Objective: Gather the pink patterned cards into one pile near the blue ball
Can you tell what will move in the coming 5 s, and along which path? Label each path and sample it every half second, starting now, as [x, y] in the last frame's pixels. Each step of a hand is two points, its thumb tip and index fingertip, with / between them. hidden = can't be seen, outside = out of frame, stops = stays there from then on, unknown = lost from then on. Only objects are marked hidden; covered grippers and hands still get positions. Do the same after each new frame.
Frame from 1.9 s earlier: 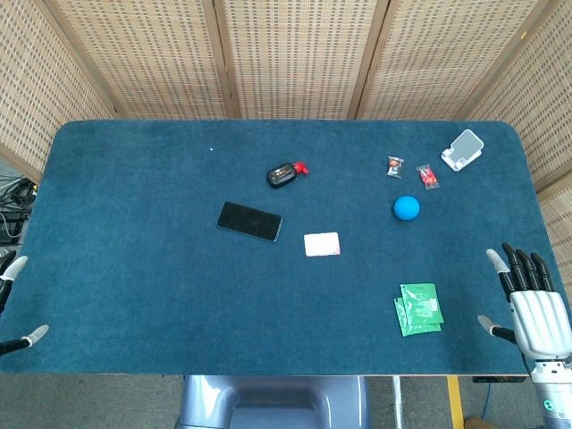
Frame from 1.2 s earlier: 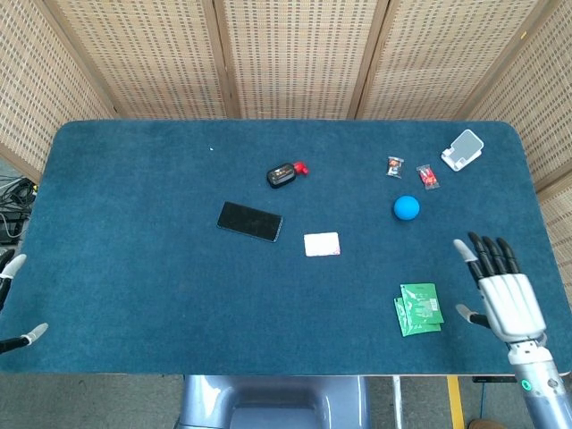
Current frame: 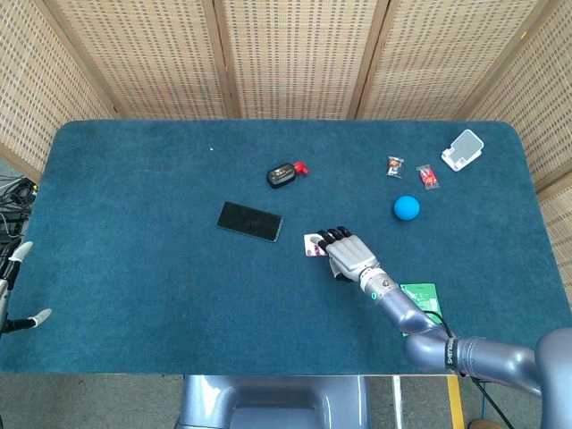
pink patterned card: [322, 244] [322, 244] [338, 240] [369, 239] [375, 240] stops
pink patterned card: [322, 244] [322, 244] [325, 244] [325, 244] [325, 244] [325, 245] [324, 252] [323, 272] [323, 277] stops
left robot hand: [50, 310]/[31, 242] [53, 310]/[35, 243] [54, 310]/[36, 243] [55, 311]/[38, 244] [56, 311]/[39, 243] [56, 312]/[39, 244] [57, 312]/[40, 244] stops
right robot hand: [334, 273]/[312, 239] [343, 278]/[321, 247] [359, 277]/[338, 244] [389, 278]/[371, 245] [374, 266]/[354, 230] [356, 276]/[334, 244] [347, 289]/[323, 259] [351, 309]/[324, 280] [343, 287]/[318, 244] [336, 264]/[320, 226] [329, 260]/[317, 228]

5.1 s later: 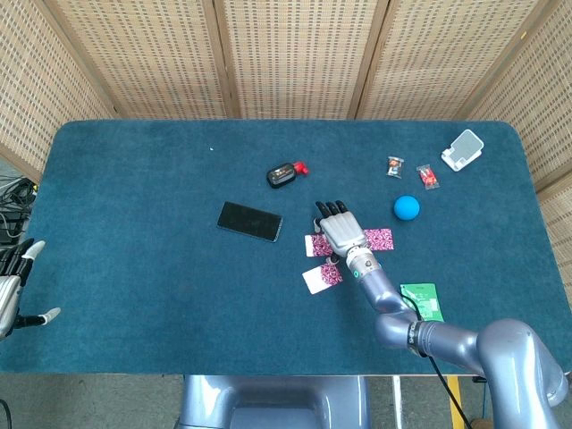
pink patterned card: [323, 245] [323, 245] [323, 246] [324, 244] [341, 239] [375, 237] [379, 240] stops
right robot hand: [328, 260]/[316, 229] [326, 258]/[316, 230] [326, 259]/[316, 232] [327, 257]/[319, 231] [344, 251]/[338, 226] [377, 249]/[372, 223] [383, 252]/[377, 227] [385, 252]/[378, 227] [387, 253]/[379, 226] [378, 257]/[366, 225] [348, 277]/[329, 246]

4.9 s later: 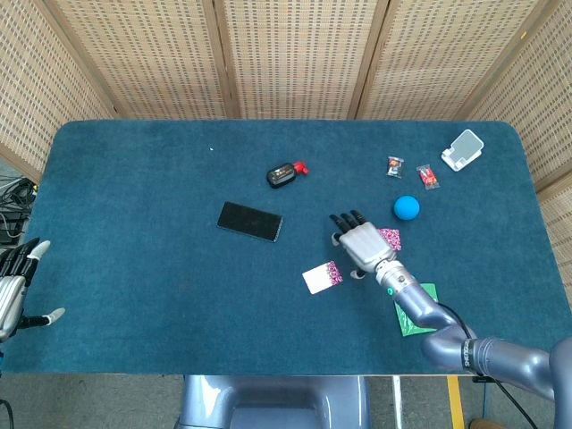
pink patterned card: [323, 277] [323, 277] [323, 277] [323, 277] [323, 277] [323, 278] [324, 273] [341, 250] [378, 234] [379, 237] [380, 240]
right robot hand: [352, 274]/[334, 242] [332, 289]/[309, 260] [330, 292]/[306, 265] [329, 292]/[306, 265] [329, 291]/[307, 266] [329, 291]/[309, 269] [328, 285]/[312, 262] [342, 261]/[332, 238] [379, 245]/[374, 221] [380, 249]/[374, 225] [381, 251]/[375, 228]

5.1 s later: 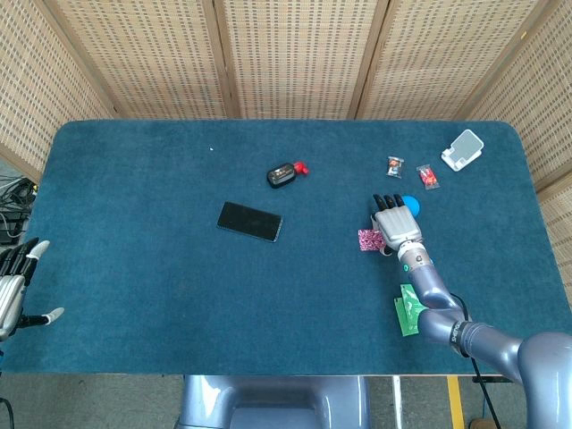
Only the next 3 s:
left robot hand: [63, 309]/[48, 241] [63, 309]/[48, 241] [63, 309]/[48, 241] [62, 309]/[47, 241] [61, 311]/[46, 242] [58, 316]/[40, 246] [53, 319]/[34, 249]
right robot hand: [382, 251]/[375, 228] [384, 251]/[377, 226] [382, 252]/[375, 225] [382, 251]/[375, 221] [388, 253]/[378, 214] [424, 272]/[412, 215] [458, 295]/[452, 230]

